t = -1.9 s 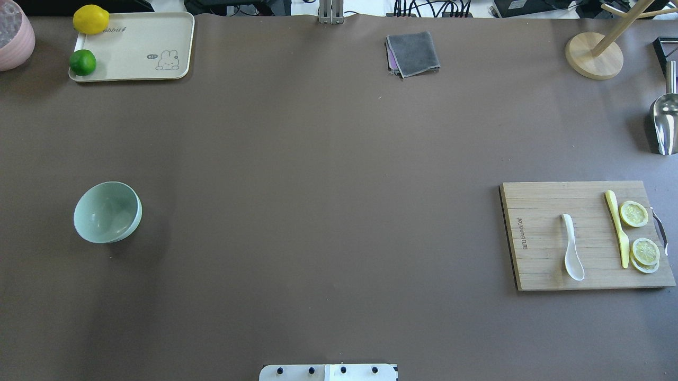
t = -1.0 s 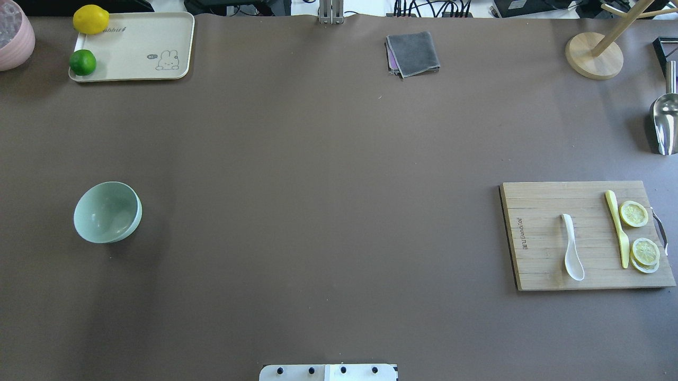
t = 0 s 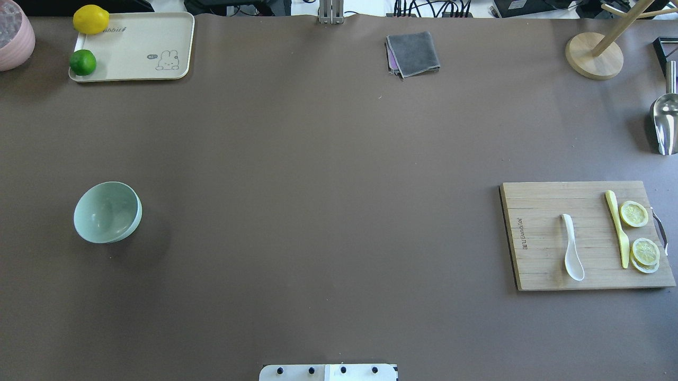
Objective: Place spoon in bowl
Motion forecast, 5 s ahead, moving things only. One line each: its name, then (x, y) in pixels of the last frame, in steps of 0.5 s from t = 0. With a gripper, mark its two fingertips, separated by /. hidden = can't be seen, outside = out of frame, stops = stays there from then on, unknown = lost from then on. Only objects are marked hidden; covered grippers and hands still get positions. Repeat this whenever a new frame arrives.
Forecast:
mint green bowl: (108, 212) (108, 212) (108, 212) (108, 212) (109, 211) (114, 207) (184, 205) (254, 203) (323, 200) stops
robot's left gripper: outside outside outside (34, 173)/(64, 180) (62, 193)/(83, 199) (90, 194)/(92, 194) (146, 179)/(147, 179) (255, 178)/(256, 178) (290, 191)/(302, 191) (276, 184)/(310, 183) (175, 140)/(212, 139)
robot's right gripper: outside outside outside (674, 162)/outside (671, 163)/outside (671, 164)/outside (672, 164)/outside (672, 165)/outside (672, 165)/outside (670, 165)/outside (642, 168)/outside

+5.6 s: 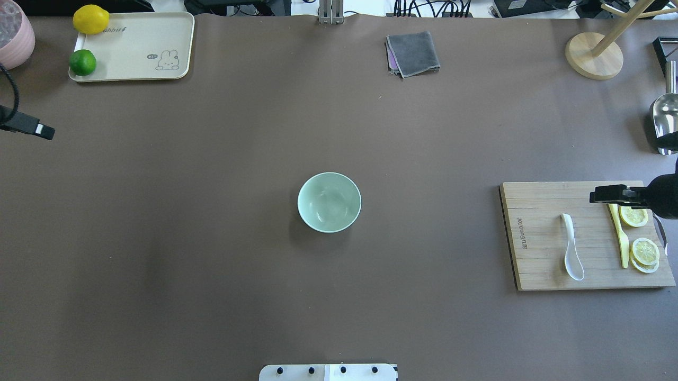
white soup spoon: (572, 250) (572, 250) (572, 250) (572, 250) (567, 247) (523, 234) (404, 210) (349, 199) hidden (338, 197) (338, 197)
robot's left gripper: (14, 115)/(48, 123) outside/(19, 126) outside/(18, 126) outside/(19, 125) outside/(19, 125) outside/(19, 125) outside/(20, 127) outside/(20, 128) outside/(20, 129) outside/(19, 130) outside
robot's right gripper: (592, 197)/(631, 203) (559, 227)/(595, 232) (560, 238)/(576, 240) (559, 240)/(574, 242) (555, 237)/(562, 238) (496, 208)/(503, 209) (398, 191)/(405, 194) (342, 186)/(349, 189) (329, 177)/(351, 189) (323, 162)/(363, 180) (376, 147)/(420, 156)

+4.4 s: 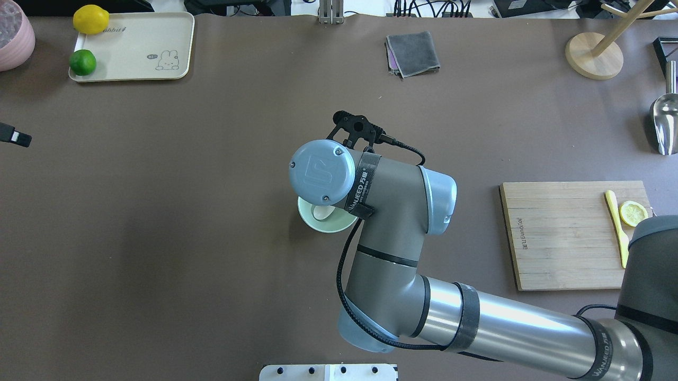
robot's left gripper: outside/(19, 130) outside/(4, 145) outside outside outside outside outside stops
robot's right gripper: (321, 164)/(360, 183) (368, 148)/(412, 158) (447, 140)/(494, 141) (550, 140)/(598, 132) outside outside outside outside outside outside outside

